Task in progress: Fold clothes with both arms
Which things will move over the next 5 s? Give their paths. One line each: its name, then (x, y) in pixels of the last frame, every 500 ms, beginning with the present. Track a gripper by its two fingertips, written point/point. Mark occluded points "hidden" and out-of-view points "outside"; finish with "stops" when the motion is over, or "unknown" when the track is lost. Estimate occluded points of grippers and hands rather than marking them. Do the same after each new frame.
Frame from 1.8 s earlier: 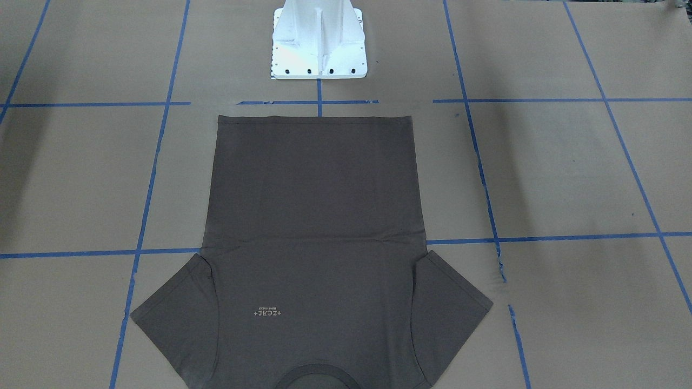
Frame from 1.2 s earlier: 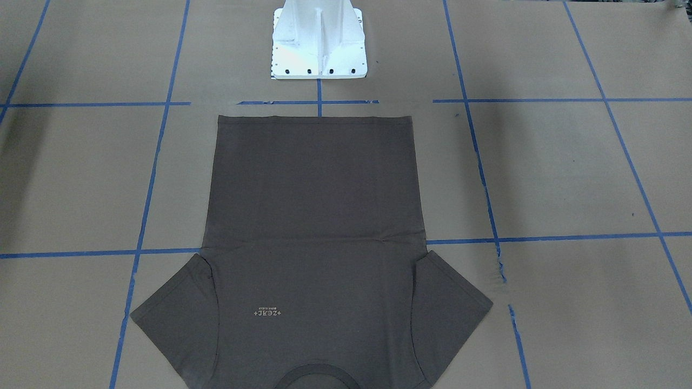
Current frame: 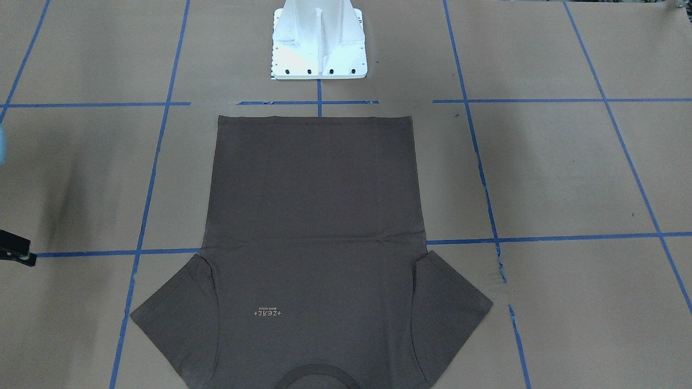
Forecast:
robot's left gripper: outside outside outside outside outside outside outside outside outside outside (661, 226)/(612, 219)
robot's right gripper: (36, 262)/outside (135, 296)/(93, 299) (159, 307)/(117, 307) (156, 310)/(114, 309) (152, 311)/(119, 311) (143, 313)/(130, 312) (150, 314)/(149, 314) (220, 309)/(219, 309) (270, 298)/(268, 299) (288, 293)/(250, 300) (242, 267)/(195, 267)

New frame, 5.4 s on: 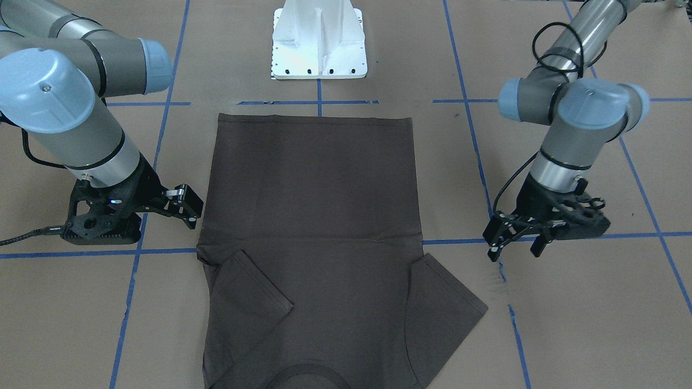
robot's left gripper: (536, 254)/(496, 257) (504, 302)/(467, 309) (503, 311)/(465, 318) (499, 311)/(461, 316) (493, 312)/(459, 316) (491, 312)/(460, 316) (492, 312)/(461, 316) (488, 314)/(464, 317) (475, 316)/(472, 317) (452, 315)/(451, 316) (385, 310)/(384, 310)
robot's right gripper: (193, 226)/(143, 227) (197, 209)/(147, 212) (199, 208)/(149, 211) (200, 208)/(150, 211) (201, 208)/(151, 211) (201, 209)/(151, 211) (201, 209)/(150, 212) (200, 209)/(150, 211) (200, 209)/(150, 212) (198, 210)/(148, 212) (194, 212)/(144, 214)

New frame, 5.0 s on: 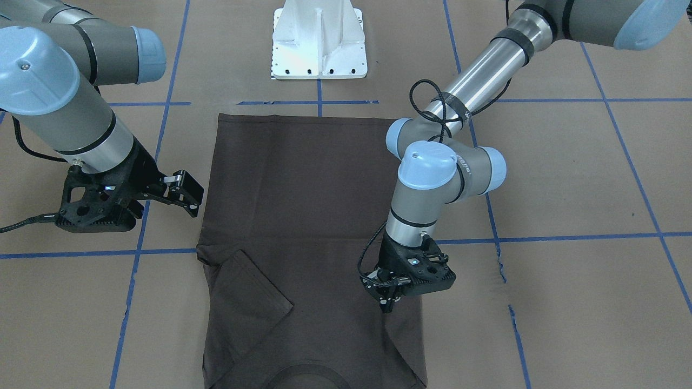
robot's left gripper: (385, 310)/(384, 310) (360, 310)/(358, 310) (367, 301)/(340, 304) (410, 245)/(370, 244) (448, 190)/(406, 181) (449, 181)/(407, 172) stops
robot's right gripper: (194, 212)/(144, 214) (188, 214)/(138, 215) (191, 212)/(141, 213) (207, 179)/(163, 179) (224, 145)/(190, 145) (234, 129)/(201, 128) (242, 122)/(210, 120) (242, 120)/(211, 118) (239, 121)/(209, 118) (233, 122)/(216, 121) (229, 119)/(228, 119)

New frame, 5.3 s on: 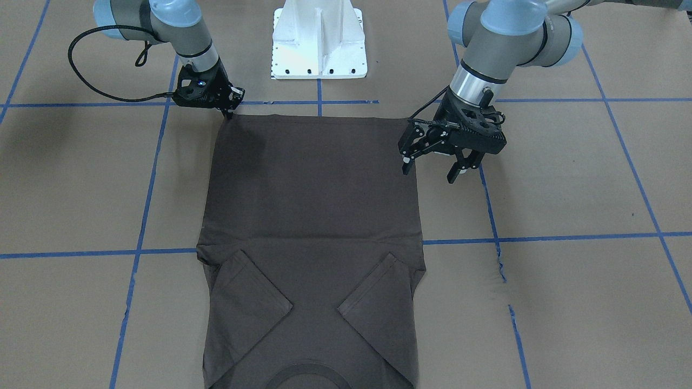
dark brown T-shirt: (311, 260) (312, 260) (313, 260) (313, 260) (313, 260) (313, 260) (313, 260) (313, 260) (313, 259) (314, 257) (315, 244)
robot's left gripper: (447, 182)/(406, 174) (425, 156)/(391, 156) (423, 129)/(395, 137) (419, 111)/(392, 120) (417, 109)/(390, 119) (422, 114)/(395, 125) (423, 118)/(396, 128) (416, 123)/(400, 129) (411, 125)/(402, 128) (400, 123)/(399, 123) (397, 105)/(396, 105)
robot's right gripper: (230, 118)/(229, 118) (236, 113)/(236, 113) (243, 110)/(243, 110) (247, 109)/(247, 109) (247, 110)/(246, 110) (247, 110)/(246, 110) (247, 109)/(246, 109) (247, 109)/(246, 109) (247, 109)/(246, 109) (248, 108)/(247, 108) (250, 87)/(249, 87)

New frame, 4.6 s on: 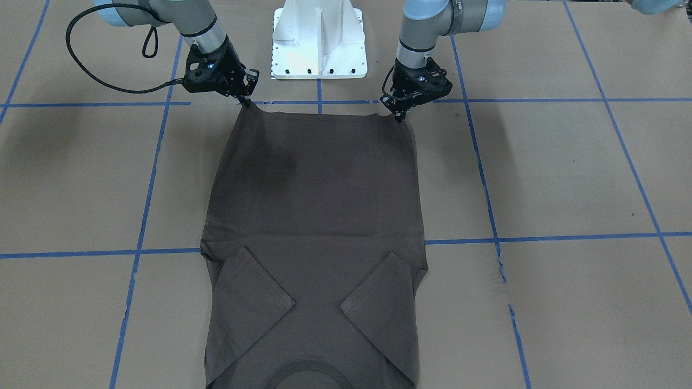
dark brown T-shirt: (315, 257) (315, 242) (317, 205) (322, 155) (323, 173) (325, 188) (328, 203) (330, 217) stops
robot's left gripper: (399, 121)/(398, 122) (396, 101)/(395, 102) (394, 60)/(393, 60) (390, 13)/(389, 13) (411, 54)/(410, 54) (430, 134)/(429, 134) (451, 202)/(450, 202) (450, 226)/(449, 226) (443, 238)/(442, 238) (447, 240)/(435, 241) (459, 231)/(420, 235)
robot's right gripper: (248, 106)/(247, 106) (249, 83)/(249, 83) (237, 52)/(236, 52) (233, 35)/(232, 35) (230, 84)/(230, 85) (216, 156)/(215, 157) (215, 205)/(214, 205) (218, 229)/(217, 229) (226, 242)/(225, 242) (228, 243)/(226, 243) (243, 221)/(214, 223)

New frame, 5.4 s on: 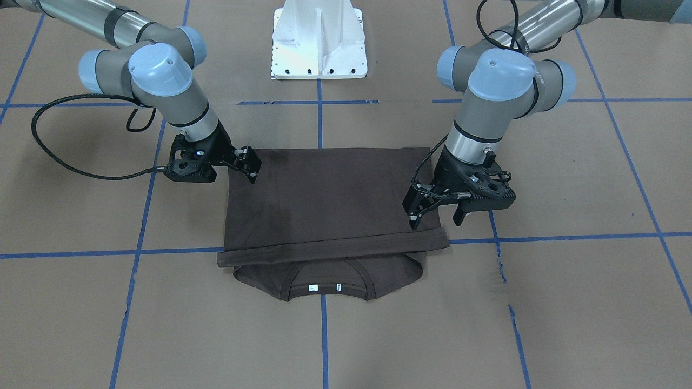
dark brown T-shirt: (331, 218) (331, 218) (330, 217) (311, 201) (292, 185) (274, 169) (266, 159) (259, 150) stops
robot's left gripper: (454, 224)/(414, 228) (449, 219)/(409, 222) (446, 216)/(406, 217) (446, 215)/(405, 217) (445, 215)/(404, 217) (440, 214)/(400, 216) (430, 203)/(390, 204) (391, 156)/(359, 163) (380, 128)/(354, 139) (377, 120)/(352, 130) (368, 107)/(345, 118)
robot's right gripper: (253, 181)/(216, 179) (249, 163)/(215, 161) (249, 156)/(219, 154) (241, 153)/(236, 153) (234, 144)/(232, 144) (197, 95)/(196, 95) (200, 67)/(190, 66) (217, 91)/(188, 87) (216, 100)/(184, 98) stops

